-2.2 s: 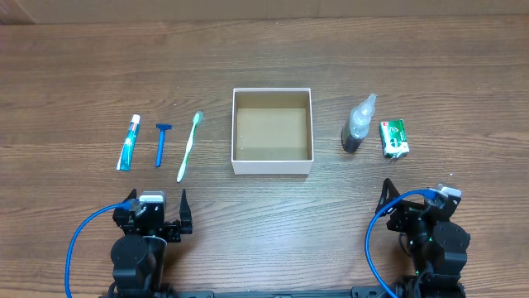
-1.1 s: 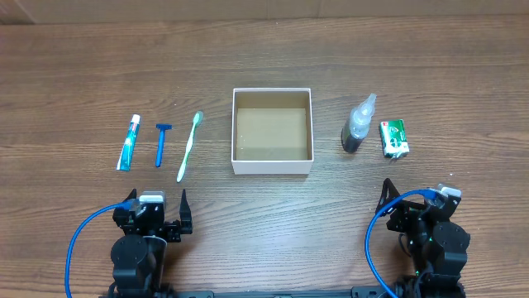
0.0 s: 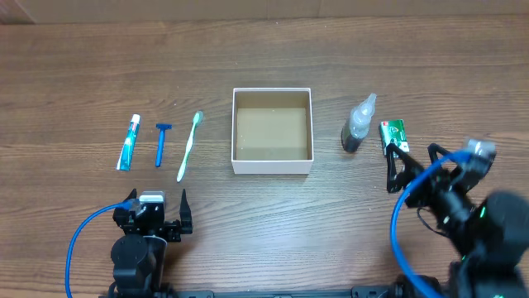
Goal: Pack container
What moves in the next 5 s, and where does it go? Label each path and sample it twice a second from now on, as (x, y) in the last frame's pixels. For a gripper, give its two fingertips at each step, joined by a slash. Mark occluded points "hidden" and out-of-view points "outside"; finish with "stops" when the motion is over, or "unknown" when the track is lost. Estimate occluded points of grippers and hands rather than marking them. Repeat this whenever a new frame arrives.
clear pump bottle: (358, 126) (358, 126) (358, 126) (358, 127) (350, 131) (305, 124) (286, 133) (292, 115) (293, 103) stops
robot's right gripper: (389, 147)/(432, 146) (341, 96)/(383, 97) (351, 110)/(378, 115) (356, 116)/(372, 119) (362, 123)/(378, 125) (317, 97)/(327, 95) (288, 98)/(298, 97) (292, 87)/(305, 84) (294, 94)/(319, 88) (372, 93)/(407, 99) (380, 132)/(411, 138)

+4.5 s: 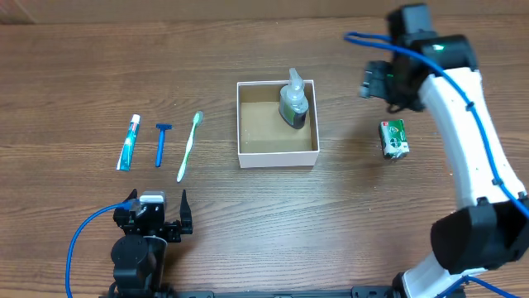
green soap packet: (394, 138) (393, 140) (391, 142) (381, 142) (337, 132) (293, 122) (300, 140) stops
robot's left gripper: (139, 192)/(183, 192) (139, 192)/(183, 192) (139, 192)/(183, 192) (139, 192)/(183, 192) (139, 192)/(183, 192) (139, 192)/(183, 192) (139, 192)/(183, 192) (152, 185)/(195, 189) (141, 157)/(187, 156) (130, 125)/(174, 126) (101, 147)/(137, 138)
robot's right gripper: (372, 93)/(407, 99) (380, 132)/(411, 138) (380, 141)/(408, 146) (380, 150)/(398, 153) (314, 119)/(334, 115) (287, 126)/(304, 116) (290, 143)/(312, 126) (348, 108)/(389, 117) (383, 97)/(419, 118) stops

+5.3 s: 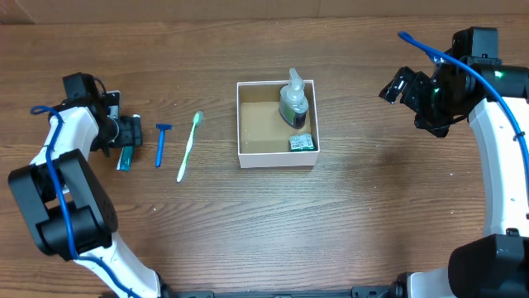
teal toothpaste tube: (128, 143) (129, 145) (180, 133) (243, 118) (270, 123) (278, 127) stops
blue razor: (161, 144) (161, 144) (161, 144) (161, 144) (161, 144) (161, 144) (160, 144) (163, 122) (246, 106) (248, 129) (248, 129)
robot's left gripper: (110, 142)/(141, 137) (130, 139)/(132, 138) (156, 114)/(157, 114) (254, 91)/(255, 91) (212, 108)/(236, 108) (147, 135)/(168, 131) (161, 143)/(164, 143) (168, 112)/(168, 112) (249, 99)/(251, 99) (218, 117)/(240, 118) (182, 130)/(200, 132)

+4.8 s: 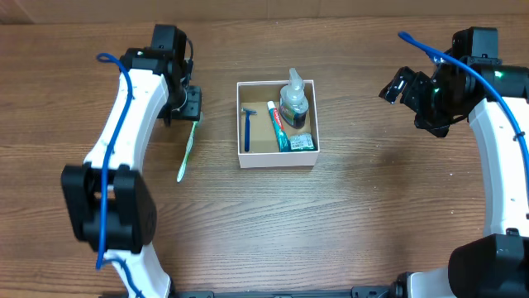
green and white toothbrush: (189, 147) (189, 147) (200, 123) (252, 111) (259, 127) stops
robot's left gripper: (174, 115)/(195, 116) (193, 138)/(195, 139) (207, 103)/(207, 103) (254, 96)/(256, 96) (173, 107)/(220, 105) (100, 122)/(153, 110) stops
robot's right gripper: (383, 97)/(419, 119) (383, 97)/(419, 119) (383, 97)/(419, 119) (383, 97)/(419, 119) (383, 97)/(419, 119) (383, 97)/(419, 119) (394, 93)/(435, 112) (425, 118)/(475, 128) (392, 167)/(434, 171) (383, 178)/(422, 182) (382, 180)/(421, 184)

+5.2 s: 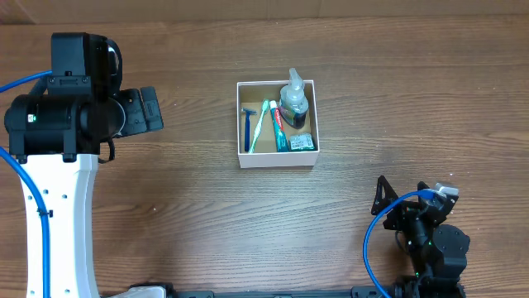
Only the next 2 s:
robot's left gripper: (100, 122)/(152, 110) (76, 126)/(134, 112) (143, 190)/(186, 187) (150, 195)/(191, 194) (150, 195)/(191, 194)

